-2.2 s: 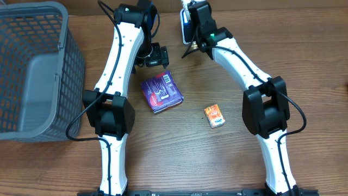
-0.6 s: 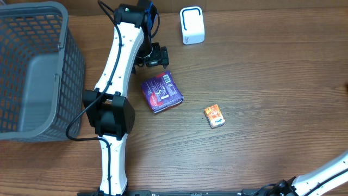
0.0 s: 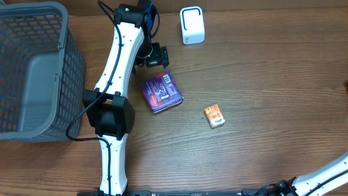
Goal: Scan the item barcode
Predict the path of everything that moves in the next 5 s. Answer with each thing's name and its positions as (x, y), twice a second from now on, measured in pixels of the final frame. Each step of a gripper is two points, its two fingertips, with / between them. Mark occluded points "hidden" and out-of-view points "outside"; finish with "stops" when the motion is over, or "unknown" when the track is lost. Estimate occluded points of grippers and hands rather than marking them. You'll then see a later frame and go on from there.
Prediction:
small orange packet: (214, 116) (214, 116) (214, 116) (214, 116) (214, 116) (213, 117) (214, 97) (215, 77) (217, 68) (218, 66) (218, 64)
robot's right gripper: outside outside (272, 58)/(287, 70) (215, 103)/(228, 104) (216, 117)/(224, 118) (213, 116)/(220, 117) (214, 115)/(214, 116) (216, 79)/(216, 79) (220, 68)/(220, 68) stops

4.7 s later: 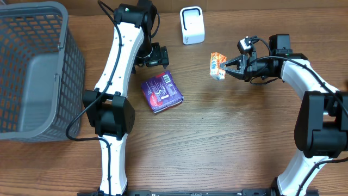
small orange packet: (218, 66) (219, 62) (221, 13) hidden hidden hidden hidden hidden hidden (345, 67) (343, 71)
robot's right gripper: (220, 68)/(220, 68) (222, 61)/(222, 61) (225, 17)/(225, 17) (205, 11)/(205, 11) (197, 17)/(197, 17) (209, 15)/(209, 15) (329, 27)/(329, 27) outside outside outside outside

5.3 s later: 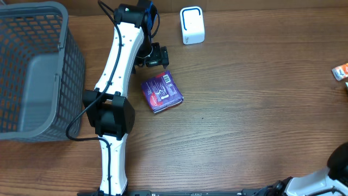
purple and red pack: (162, 92) (162, 92) (162, 92) (162, 92) (162, 92) (162, 92) (162, 92) (162, 92) (162, 92) (151, 95) (137, 96)
robot's left gripper: (137, 73)/(163, 68) (137, 73)/(163, 68) (142, 77)/(168, 71) (157, 86)/(183, 84) (143, 82)/(170, 78) (125, 92)/(154, 85) (127, 102)/(154, 96) (138, 97)/(150, 92) (147, 100)/(155, 94) (148, 100)/(148, 100) (119, 79)/(119, 79)
robot's right gripper: outside (272, 44)/(286, 59) (207, 67)/(226, 71) (203, 68)/(222, 71) (206, 69)/(226, 72) (207, 69)/(228, 72) (209, 70)/(230, 72) (209, 71)/(231, 73) (209, 71)/(231, 73) stops

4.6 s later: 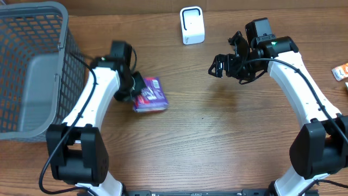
purple and red pack: (148, 95) (134, 96) (132, 119) (131, 121) (131, 121) (130, 121) (136, 119) (151, 114) (195, 97) (212, 95) (217, 95)
robot's left gripper: (137, 94)/(137, 94) (122, 82)/(123, 82) (148, 96)/(150, 97) (129, 80)/(153, 79) (98, 79)/(123, 69) (93, 80)/(118, 69) (92, 82)/(116, 70) (95, 83)/(120, 71) (124, 83)/(148, 75) (141, 95)/(159, 89) (170, 106)/(187, 102)
robot's right gripper: (210, 73)/(232, 75) (210, 74)/(232, 77) (217, 74)/(239, 78) (223, 76)/(243, 82) (175, 88)/(193, 86) (137, 123)/(153, 117) (142, 122)/(150, 119) (158, 119)/(158, 119) (205, 88)/(205, 88) (218, 87)/(222, 86) (232, 81)/(252, 83)

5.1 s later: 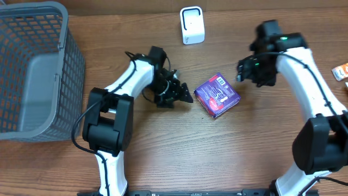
purple and red pack: (217, 95) (218, 95) (208, 96) (175, 95) (136, 91) (136, 91) (136, 91) (136, 91) (142, 91) (151, 90) (212, 85)
robot's left gripper: (177, 107)/(193, 102) (199, 106)/(213, 102) (204, 105)/(204, 105) (158, 81)/(159, 81) (131, 66)/(139, 66) (104, 75)/(127, 67) (99, 79)/(123, 68) (100, 83)/(122, 73) (103, 88)/(124, 79) stops
robot's right gripper: (239, 79)/(257, 82) (240, 85)/(253, 88) (231, 95)/(238, 97) (231, 95)/(239, 98) (230, 95)/(239, 98) (188, 85)/(198, 86) (149, 104)/(160, 104) (145, 96)/(157, 97) (146, 98)/(156, 99) (161, 98)/(161, 98) (224, 90)/(224, 90)

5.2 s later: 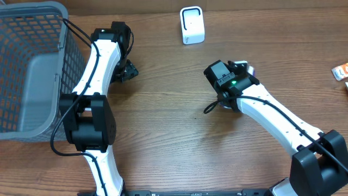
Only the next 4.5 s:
purple and red pack: (238, 85) (234, 88) (219, 93) (209, 97) (208, 97) (208, 97) (208, 93) (203, 50) (196, 15) (196, 14)
robot's left gripper: (106, 90)/(127, 80) (109, 89)/(130, 79) (111, 90)/(132, 79) (112, 92)/(136, 82) (121, 92)/(145, 82) (121, 92)/(145, 83) (121, 93)/(145, 83) (121, 93)/(145, 83) (130, 95)/(154, 87) (137, 94)/(162, 88)
robot's right gripper: (245, 94)/(245, 94) (241, 101)/(241, 101) (200, 112)/(208, 110) (195, 85)/(222, 82) (221, 79)/(238, 77) (212, 94)/(226, 91) (218, 95)/(220, 95) (213, 49)/(214, 50) (205, 21)/(206, 22) (206, 19)/(206, 20)

